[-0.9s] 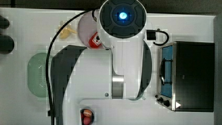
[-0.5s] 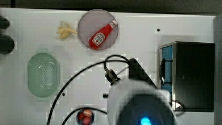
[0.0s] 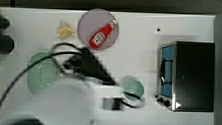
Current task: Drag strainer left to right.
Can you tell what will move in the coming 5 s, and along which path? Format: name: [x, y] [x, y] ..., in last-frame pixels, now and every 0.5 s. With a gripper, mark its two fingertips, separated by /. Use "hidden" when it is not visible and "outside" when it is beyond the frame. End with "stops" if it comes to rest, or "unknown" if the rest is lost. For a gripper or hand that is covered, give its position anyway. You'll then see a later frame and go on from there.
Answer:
green oval strainer: [44, 75] [44, 75] [44, 75] [44, 75] [45, 75] [45, 75] [47, 75] [64, 72] [79, 71] [93, 71] [103, 70]
gripper: [96, 85]/[78, 63] [48, 90]/[36, 74] [36, 87]/[30, 69] [45, 80]/[44, 64] [59, 85]/[59, 72] [58, 83]/[58, 69] [59, 83]/[59, 69] [74, 80]/[76, 66] [89, 79]/[91, 65] [104, 78]/[105, 64] [114, 77]/[115, 63]

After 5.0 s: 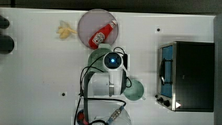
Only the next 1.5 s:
gripper: [113, 76]/[114, 62] [113, 76]/[111, 63] [108, 67]/[99, 53] [119, 44]/[102, 29]

